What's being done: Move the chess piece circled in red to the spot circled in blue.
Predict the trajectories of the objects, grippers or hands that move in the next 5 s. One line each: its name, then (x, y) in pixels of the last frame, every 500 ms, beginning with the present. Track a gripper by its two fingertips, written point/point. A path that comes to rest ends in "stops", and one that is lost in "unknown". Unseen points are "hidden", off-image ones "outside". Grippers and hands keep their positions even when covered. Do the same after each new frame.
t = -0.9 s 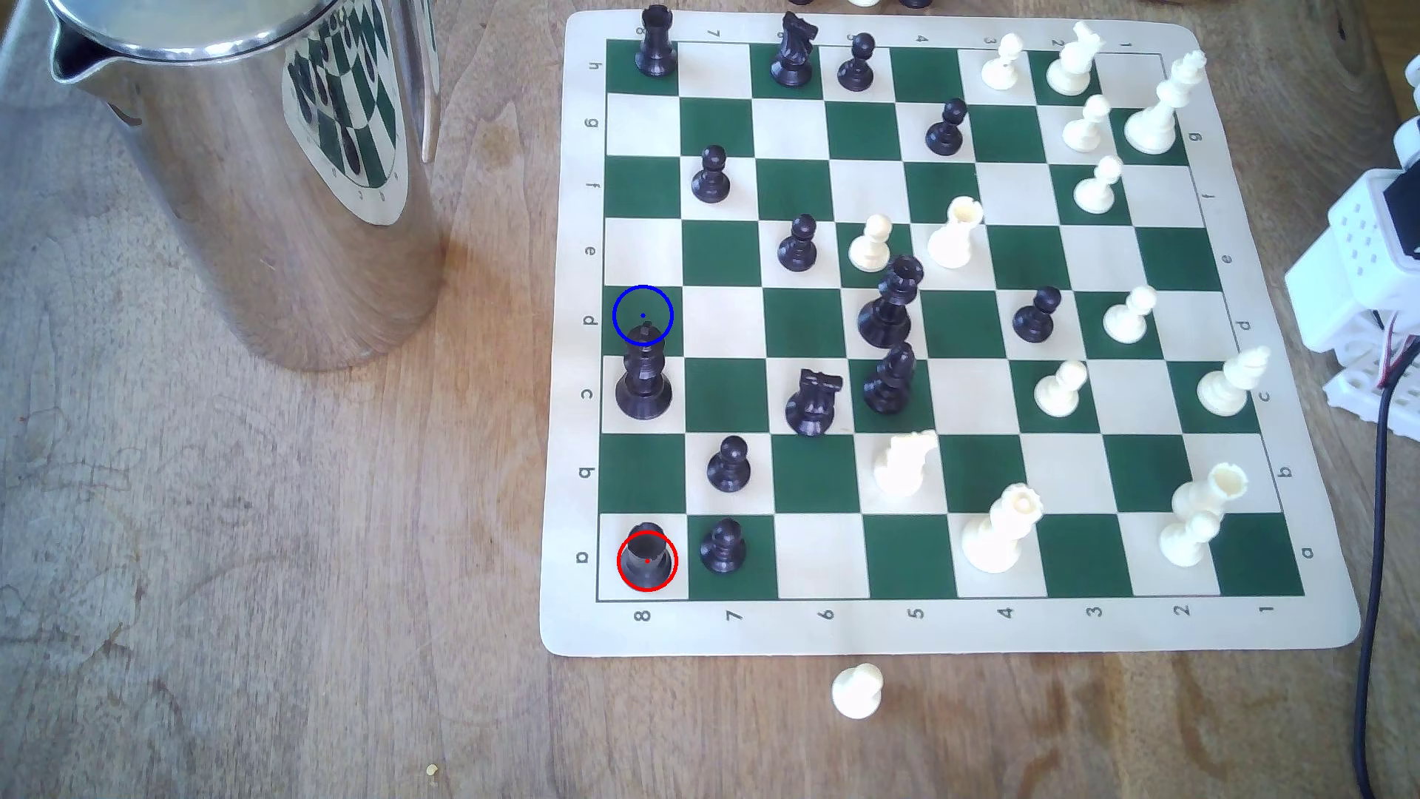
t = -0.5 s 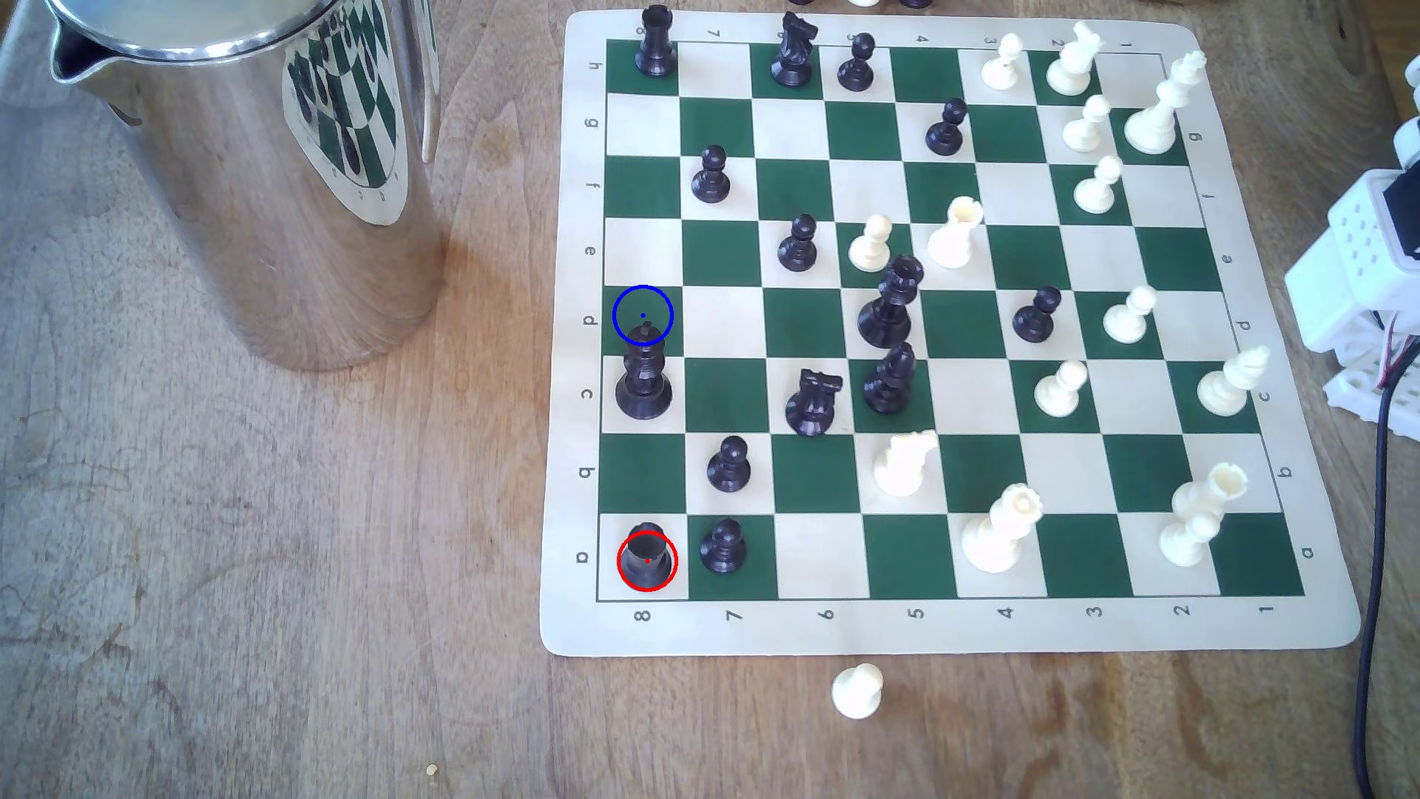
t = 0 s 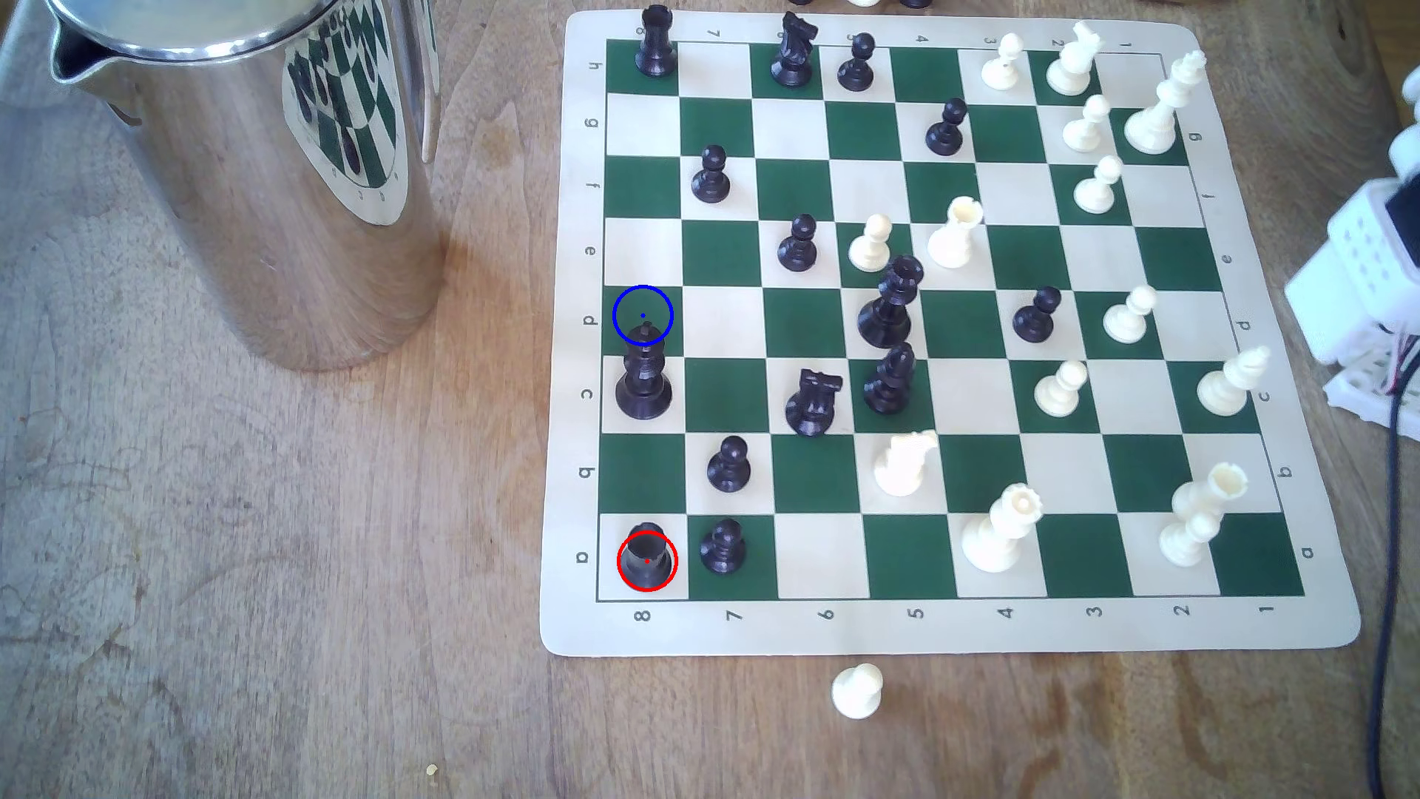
gripper: outside outside (1056, 182)/(1057, 183) (958, 281)/(974, 316) (927, 401)/(953, 452) (776, 416)/(791, 465) (703, 473)/(720, 534) (671, 509)/(688, 575) (646, 523)/(660, 588) (625, 514)/(637, 576) (635, 535)/(647, 588)

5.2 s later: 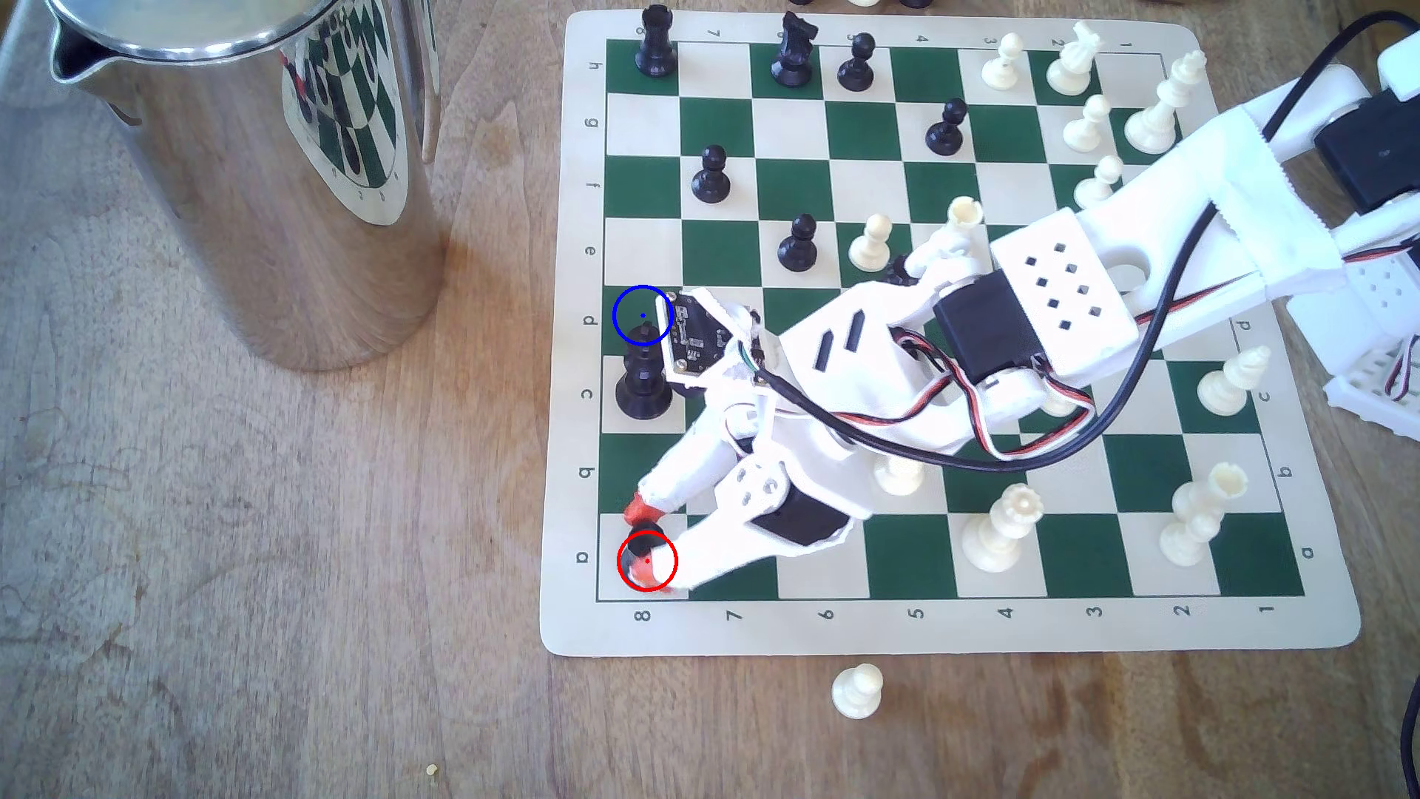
black rook: (646, 555) (643, 551) (636, 509) (610, 314) (621, 190) (628, 218) (633, 273) (636, 292) (635, 295) stops
gripper: (626, 534)/(633, 566) (625, 533)/(629, 554) (623, 508)/(627, 529) (588, 259)/(588, 279) (613, 145)/(610, 162) (616, 212)/(613, 229) (618, 239)/(615, 256) (619, 250)/(616, 266) (620, 259)/(617, 275) (619, 270)/(616, 289) (629, 275)/(625, 305)

